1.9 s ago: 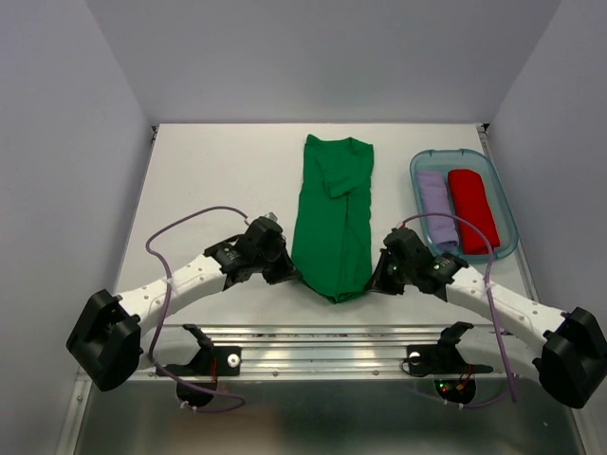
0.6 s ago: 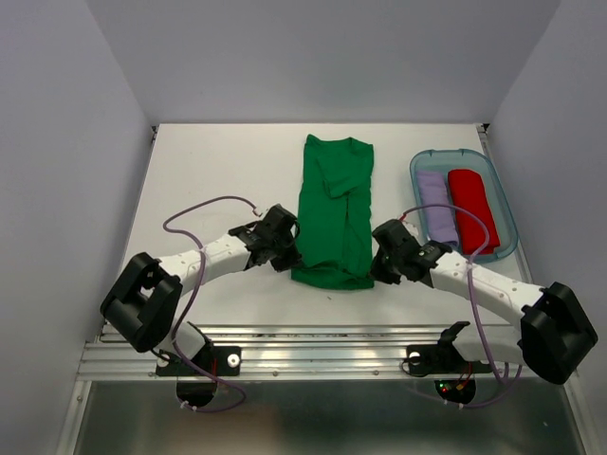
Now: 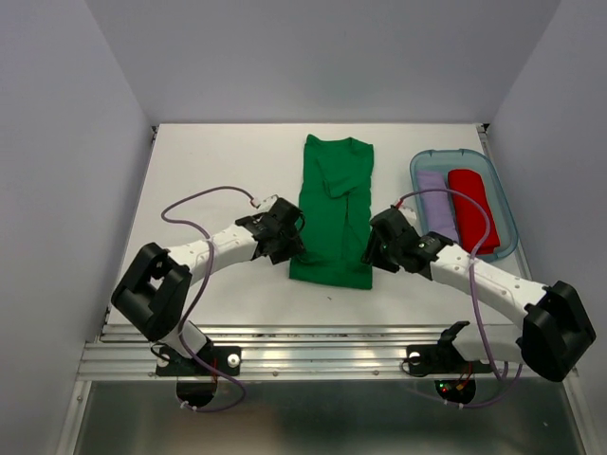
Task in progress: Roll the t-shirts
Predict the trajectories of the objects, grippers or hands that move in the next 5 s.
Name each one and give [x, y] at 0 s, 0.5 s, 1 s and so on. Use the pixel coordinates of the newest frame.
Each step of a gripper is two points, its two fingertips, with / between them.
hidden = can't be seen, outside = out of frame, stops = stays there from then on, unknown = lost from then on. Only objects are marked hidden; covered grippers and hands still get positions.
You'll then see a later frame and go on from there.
robot's left gripper: [289, 257]/[302, 251] [304, 250]/[304, 250] [307, 264]/[307, 264] [301, 265]/[301, 265] [303, 258]/[303, 258] [314, 263]/[314, 263] [310, 265]/[310, 265] [306, 265]/[306, 265] [294, 263]/[294, 263] [285, 261]/[301, 257] [287, 279]/[298, 275]
robot's right gripper: [363, 257]/[376, 261] [363, 268]/[363, 268] [364, 273]/[364, 273] [364, 271]/[364, 271] [340, 259]/[340, 259] [346, 259]/[346, 259] [360, 266]/[360, 266] [361, 268]/[361, 268] [366, 269]/[366, 269] [362, 268]/[373, 269] [365, 288]/[376, 292]

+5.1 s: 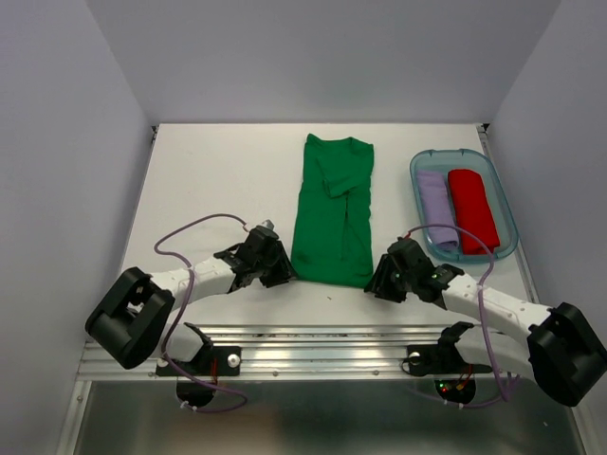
green t-shirt: [335, 212] [335, 212] [334, 212] [333, 210] [333, 205] [333, 202] stops
robot's left gripper: [289, 279]/[297, 275] [293, 276]/[297, 274] [293, 275]/[293, 275] [292, 266]/[292, 266] [290, 256]/[290, 256] [291, 242]/[291, 242] [293, 232]/[293, 232] [289, 233]/[293, 231] [275, 217]/[289, 212] [306, 231]/[306, 231] [296, 229]/[296, 229]
robot's right gripper: [365, 288]/[375, 293] [367, 285]/[372, 288] [370, 285]/[370, 285] [369, 274]/[369, 274] [368, 262]/[368, 262] [369, 250]/[369, 250] [369, 243]/[369, 243] [366, 243]/[367, 243] [363, 225]/[371, 227] [357, 236]/[357, 236] [360, 239]/[360, 239]

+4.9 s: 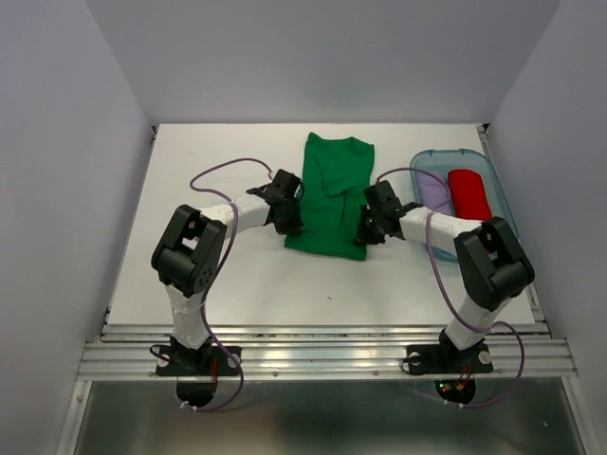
robot's left gripper: [299, 232]/[299, 232] [292, 224]/[292, 224] [289, 231]/[289, 231] [280, 235]/[285, 234] [318, 243]/[318, 243] [316, 250]/[316, 250] [296, 240]/[296, 240] [292, 240]/[292, 240] [289, 246]/[289, 246] [285, 242]/[285, 242] [274, 253]/[287, 249]
robot's right gripper: [357, 240]/[357, 240] [361, 237]/[361, 237] [362, 241]/[362, 241] [365, 248]/[369, 249] [327, 248]/[327, 248] [326, 255]/[326, 255] [342, 251]/[342, 251] [355, 253]/[355, 253] [358, 254]/[358, 254] [362, 249]/[366, 250] [364, 249]/[376, 254]

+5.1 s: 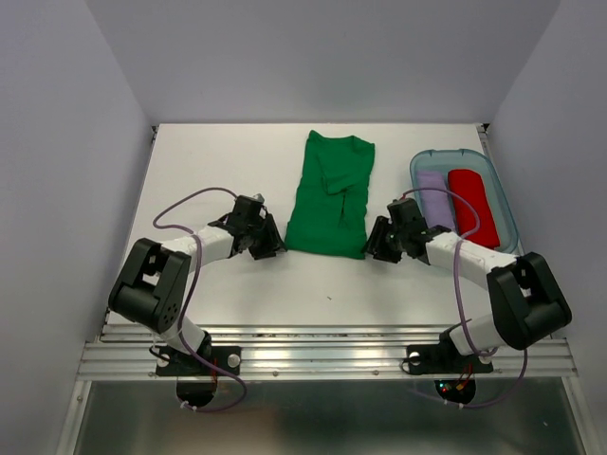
green t-shirt: [332, 196] [332, 196] [332, 196] [332, 196] [332, 197] [332, 201] [331, 209] [331, 208] [331, 206] stops
robot's left gripper: [276, 253]/[287, 249] [281, 250]/[287, 247] [284, 248]/[288, 246] [285, 247]/[291, 245] [288, 247]/[288, 247] [285, 250]/[285, 250] [285, 258]/[285, 258] [285, 248]/[285, 248] [288, 239]/[288, 239] [288, 230]/[288, 230] [289, 230]/[289, 230]
robot's right gripper: [362, 251]/[373, 256] [360, 257]/[369, 261] [360, 258]/[364, 259] [359, 255]/[365, 258] [364, 257]/[364, 257] [365, 261]/[365, 261] [370, 268]/[370, 268] [370, 260]/[370, 260] [368, 249]/[368, 249] [366, 243]/[366, 243] [366, 239]/[367, 239]

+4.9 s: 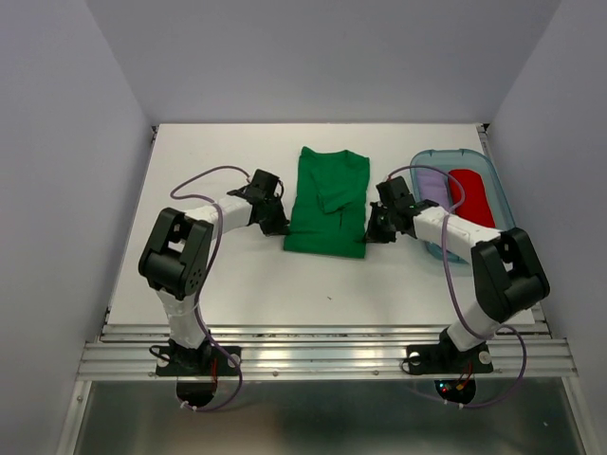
green t-shirt: [330, 203] [329, 203] [329, 203] [329, 202] [328, 202] [325, 204] [316, 214] [303, 218] stops
robot's left gripper: [288, 232]/[288, 232] [274, 220]/[287, 216] [299, 220]/[307, 218] [305, 229]/[312, 227] [303, 217]/[309, 215] [300, 232]/[306, 230] [305, 256]/[311, 255] [316, 268]/[323, 268] [309, 229]/[309, 229] [295, 212]/[295, 212] [287, 218]/[287, 218]
robot's right gripper: [366, 239]/[366, 239] [364, 228]/[375, 231] [354, 235]/[354, 235] [355, 239]/[355, 239] [354, 227]/[354, 227] [355, 234]/[355, 234] [353, 226]/[353, 226] [349, 206]/[349, 206] [349, 201]/[349, 201] [350, 219]/[351, 219] [352, 220]/[352, 220]

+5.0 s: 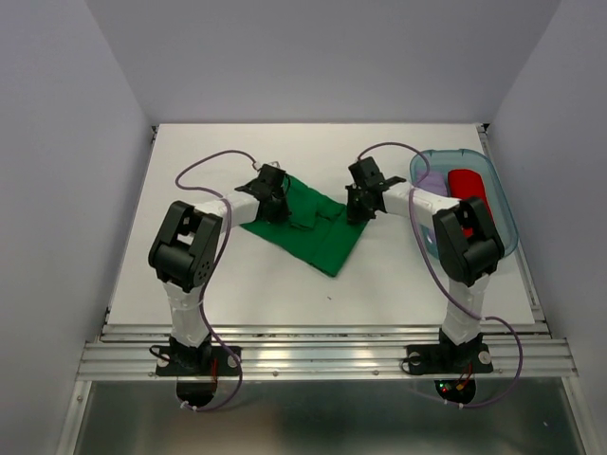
green t-shirt: [302, 221] [298, 236] [298, 236] [298, 236] [298, 236] [298, 236] [296, 239] [297, 242] [296, 243] stops
robot's left gripper: [287, 218]/[287, 218] [283, 231]/[283, 231] [322, 235]/[331, 236] [351, 260]/[368, 265] [346, 266]/[362, 271] [347, 270]/[347, 270] [342, 270]/[342, 270] [345, 277]/[345, 277] [347, 276]/[347, 276] [327, 276]/[348, 282] [336, 266]/[359, 275]
robot's right gripper: [352, 220]/[352, 220] [354, 222]/[356, 222] [388, 213]/[395, 214] [392, 232]/[404, 235] [391, 233]/[406, 237] [389, 231]/[409, 238] [369, 230]/[388, 243] [353, 239]/[371, 254] [346, 245]/[355, 253] [344, 248]/[345, 249] [340, 248]/[341, 249]

